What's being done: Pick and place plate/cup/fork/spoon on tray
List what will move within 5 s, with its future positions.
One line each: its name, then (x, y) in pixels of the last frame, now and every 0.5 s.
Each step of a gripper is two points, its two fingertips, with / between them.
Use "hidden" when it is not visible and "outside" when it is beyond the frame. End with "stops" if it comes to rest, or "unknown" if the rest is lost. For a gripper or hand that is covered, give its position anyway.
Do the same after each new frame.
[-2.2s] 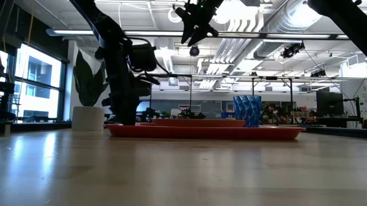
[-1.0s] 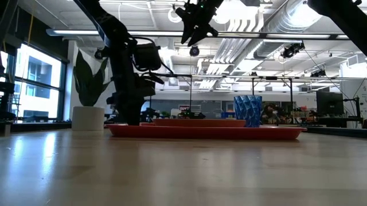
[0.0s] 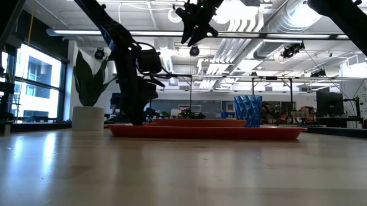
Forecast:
robot's left gripper: (137, 125)/(140, 126) (140, 126)/(144, 125) (145, 126)/(148, 125) (150, 124)/(152, 124) (146, 126)/(151, 124) (144, 131)/(150, 130) (144, 132)/(150, 131) (140, 130)/(146, 129) (138, 130)/(144, 129) (141, 130)/(141, 130) (139, 127)/(139, 127)

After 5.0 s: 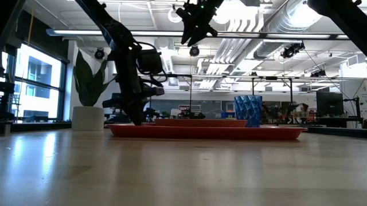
robot's left gripper: (139, 127)/(139, 127) (141, 124)/(141, 124) (142, 124)/(142, 124) (136, 125)/(137, 125) (125, 126)/(132, 126) (137, 125)/(145, 123) (137, 128)/(145, 127) (133, 129)/(141, 128) (130, 129)/(137, 128) stops
robot's right gripper: (182, 44)/(188, 46) (182, 44)/(188, 46) (183, 44)/(188, 47) (187, 43)/(192, 45) (193, 36)/(198, 38) stops

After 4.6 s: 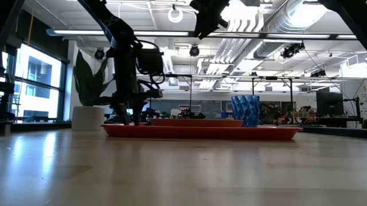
robot's left gripper: (128, 129)/(135, 128) (129, 129)/(136, 128) (130, 130)/(137, 129) (134, 130)/(141, 129) (138, 126)/(145, 125) (132, 132)/(139, 132) (133, 132)/(140, 131) (140, 128)/(147, 127) (138, 127)/(145, 127) (141, 130)/(148, 129) (144, 130)/(151, 128)

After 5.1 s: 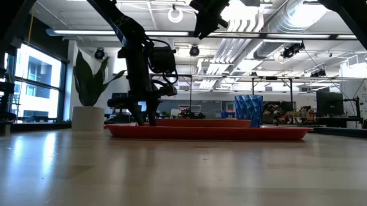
robot's left gripper: (144, 130)/(151, 128) (146, 127)/(153, 126) (147, 117)/(153, 116) (156, 106)/(161, 105) (161, 104)/(162, 103) (158, 111)/(160, 111) (164, 113)/(165, 112) (163, 119)/(165, 118) (161, 121)/(162, 121) (156, 124)/(157, 124) (158, 123)/(159, 124)

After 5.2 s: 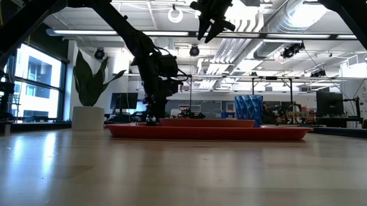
fork: (151, 124) (142, 124) (141, 124) hidden hidden hidden hidden hidden hidden hidden hidden
robot's left gripper: (161, 122)/(163, 122) (149, 125)/(150, 125) (150, 112)/(152, 112) (140, 125)/(141, 125) (145, 127)/(146, 127) (149, 127)/(151, 128) (147, 128)/(148, 128) (151, 124)/(153, 124) (150, 121)/(151, 121) (153, 107)/(155, 106) (172, 100)/(173, 99)
robot's right gripper: (199, 40)/(205, 43) (199, 40)/(205, 43) (199, 40)/(205, 43) (199, 40)/(205, 43) (199, 40)/(205, 43) (199, 40)/(205, 43) (199, 40)/(205, 43) (199, 40)/(205, 43) (199, 40)/(205, 43) (215, 48)/(222, 50) (225, 65)/(231, 66)

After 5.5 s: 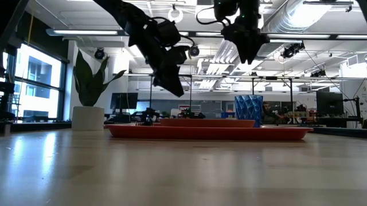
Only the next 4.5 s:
robot's left gripper: (180, 96)/(181, 95) (188, 109)/(192, 107) (180, 120)/(183, 119) (172, 125)/(176, 124) (172, 125)/(176, 124) (175, 100)/(179, 98) (178, 64)/(179, 60) (159, 47)/(160, 42) (135, 34)/(135, 29) (115, 47)/(115, 41)
robot's right gripper: (244, 64)/(249, 65) (246, 67)/(251, 68) (243, 68)/(248, 69) (242, 68)/(247, 69) (240, 67)/(245, 69) (237, 65)/(242, 68) (192, 28)/(194, 36) (178, 8)/(180, 18) (178, 2)/(179, 11) outside

